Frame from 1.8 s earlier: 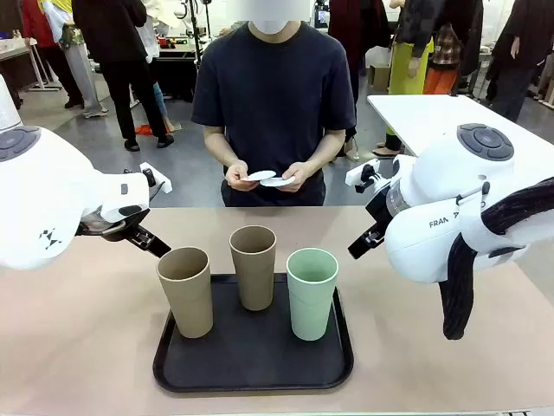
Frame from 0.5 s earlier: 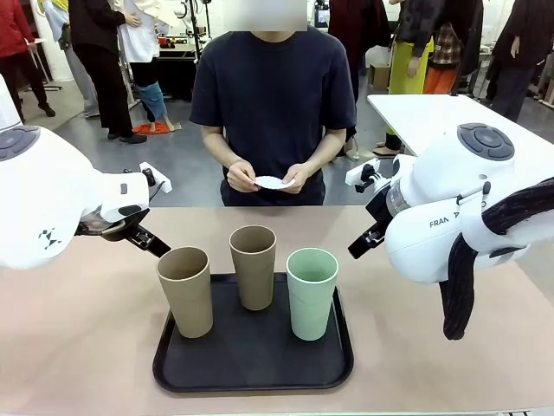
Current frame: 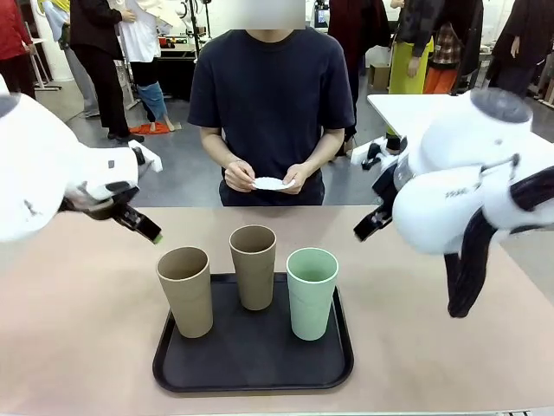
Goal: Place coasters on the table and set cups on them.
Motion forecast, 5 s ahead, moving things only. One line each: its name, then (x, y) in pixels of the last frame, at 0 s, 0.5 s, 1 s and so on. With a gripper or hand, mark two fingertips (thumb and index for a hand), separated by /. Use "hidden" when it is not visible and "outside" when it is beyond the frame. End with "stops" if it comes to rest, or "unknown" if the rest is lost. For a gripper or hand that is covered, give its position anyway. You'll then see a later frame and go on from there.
white scalloped coaster: (267, 183) (266, 183) (265, 183) (263, 183) (262, 183) (261, 182) (244, 183) (213, 190) (167, 214) (120, 237) (93, 251)
white scalloped coaster: (273, 184) (271, 184) (269, 184) (267, 184) (266, 183) (265, 182) (265, 182) (264, 182) (264, 182) (265, 183) (258, 183)
hand on the left: (254, 179)/(253, 183) (252, 179)/(251, 184) (251, 180)/(249, 185) (250, 180)/(248, 185) (249, 180)/(247, 185) (248, 180)/(247, 185) (231, 181)/(233, 187) (206, 184)/(210, 191) (190, 194)/(190, 201) (175, 204)/(171, 211) (182, 204)/(177, 210)
hand on the right: (284, 182)/(282, 190) (282, 182)/(282, 190) (280, 181)/(281, 189) (278, 181)/(280, 189) (277, 181)/(279, 189) (276, 180)/(278, 188) (277, 181)/(276, 188) (278, 181)/(275, 189) (278, 181)/(276, 189) (279, 181)/(277, 190) (272, 181)/(269, 190)
robot's left gripper: (157, 237)/(128, 219) (125, 194)/(95, 172) (133, 197)/(103, 179) (89, 116)/(81, 140) outside outside outside stops
robot's right gripper: (391, 215)/(360, 234) (438, 152)/(400, 174) (429, 166)/(392, 185) (467, 164)/(453, 144) (542, 188)/outside outside stops

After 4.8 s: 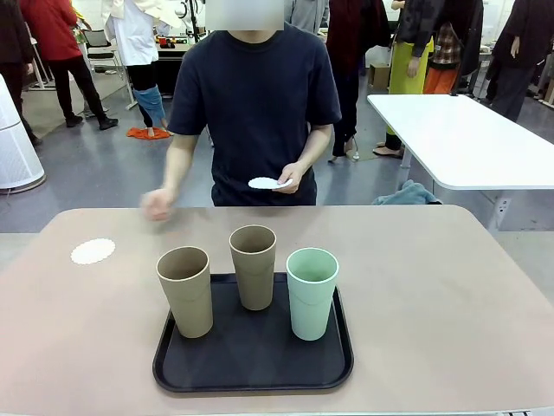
white scalloped coaster: (265, 183) (248, 183) (241, 184) (250, 184) (260, 185) (263, 184) (267, 182) stops
white scalloped coaster: (276, 184) (257, 184) (250, 184) (259, 185) (268, 185) (271, 184) stops
hand on the left: (166, 211)/(159, 217) (205, 194)/(203, 200) (233, 184)/(232, 190) (243, 183)/(242, 190) (254, 183)/(252, 190) (257, 181)/(255, 188) stops
hand on the right: (279, 181)/(277, 190) (261, 182)/(258, 189) (254, 182)/(251, 189) (263, 182)/(262, 190) (273, 182)/(273, 192) (276, 181)/(276, 190) stops
robot's left gripper: outside outside outside outside (38, 245)/(33, 212) (25, 243)/(22, 213) (55, 258)/(70, 226) (51, 246)/(81, 215) (70, 258)/(93, 232) (67, 258)/(93, 233) (116, 291)/(137, 261)

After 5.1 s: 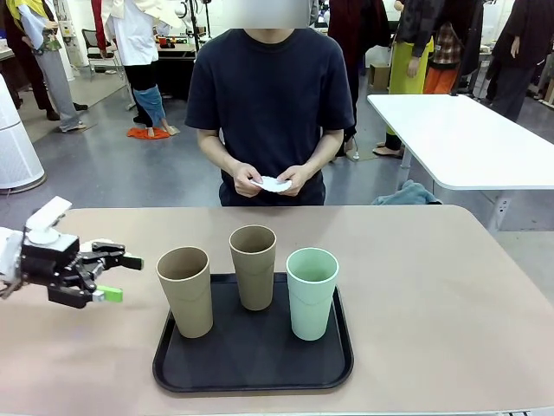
brown plastic cup: (186, 291) (186, 291) (186, 291) (186, 291) (186, 291) (186, 291) (186, 291) (186, 291) (188, 292) (189, 293) (178, 266)
robot's left gripper: (124, 296)/(144, 266) (151, 300)/(168, 270) (152, 299)/(168, 270) (153, 301)/(169, 272) (167, 305)/(180, 274) (169, 308)/(183, 277) (170, 312)/(186, 281) (178, 316)/(195, 285) (188, 319)/(205, 288) (201, 313)/(208, 301) (190, 307)/(204, 280)

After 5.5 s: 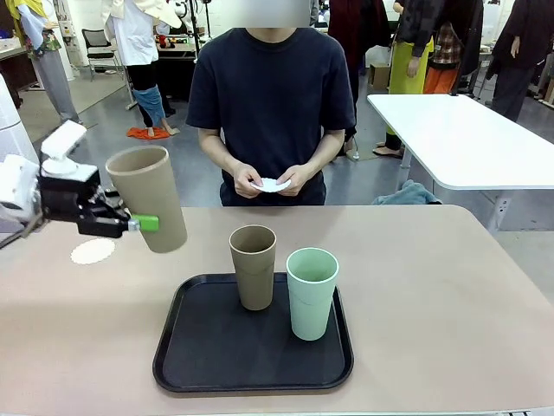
brown plastic cup: (149, 198) (142, 188) (117, 179) (61, 159) (48, 163) (49, 163) (52, 166) (62, 190) (73, 214) (77, 213) (78, 210)
robot's left gripper: (161, 226)/(173, 201) (155, 213)/(166, 190) (134, 193)/(145, 172) (70, 177)/(79, 162) (60, 179)/(67, 165) (61, 180)/(68, 166) (62, 180)/(68, 167) (68, 219)/(83, 201) (79, 235)/(92, 216) (85, 231)/(96, 213) (85, 228)/(94, 211)

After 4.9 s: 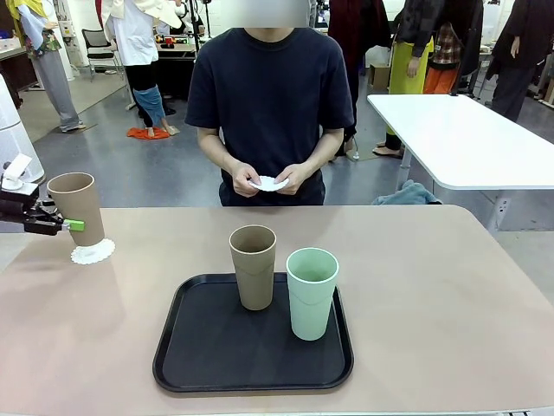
brown plastic cup: (78, 209) (79, 216) (80, 219) stops
robot's left gripper: (86, 227)/(95, 210) (86, 234)/(95, 217) (87, 237)/(97, 220) (87, 240)/(98, 221) (85, 240)/(97, 221) (82, 244)/(95, 225) (79, 251)/(92, 233) (58, 251)/(72, 232) (17, 225)/(27, 207) outside/(3, 190) outside

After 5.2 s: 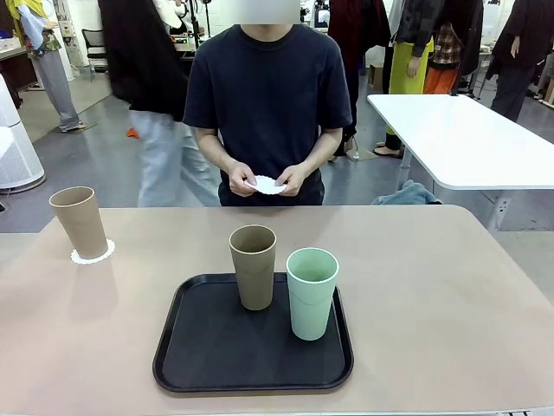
white scalloped coaster: (270, 185) (270, 186) (270, 186) (270, 186) (270, 186) (270, 185) (270, 185) (271, 185) (271, 185) (287, 189) (307, 192)
hand on the right: (276, 183)/(280, 192) (277, 184)/(280, 193) (277, 185)/(280, 193) (278, 185)/(280, 193) (278, 185)/(280, 193) (278, 185)/(280, 193) (278, 185)/(280, 193) (278, 185)/(280, 193) (279, 185)/(280, 193) (298, 187)/(298, 195) (322, 190)/(320, 197)
robot's left gripper: outside (17, 237)/(17, 211) (35, 233)/(23, 209) (36, 233)/(25, 209) (37, 246)/(10, 231) (39, 253)/(9, 241) (15, 183)/(8, 194) outside outside outside outside

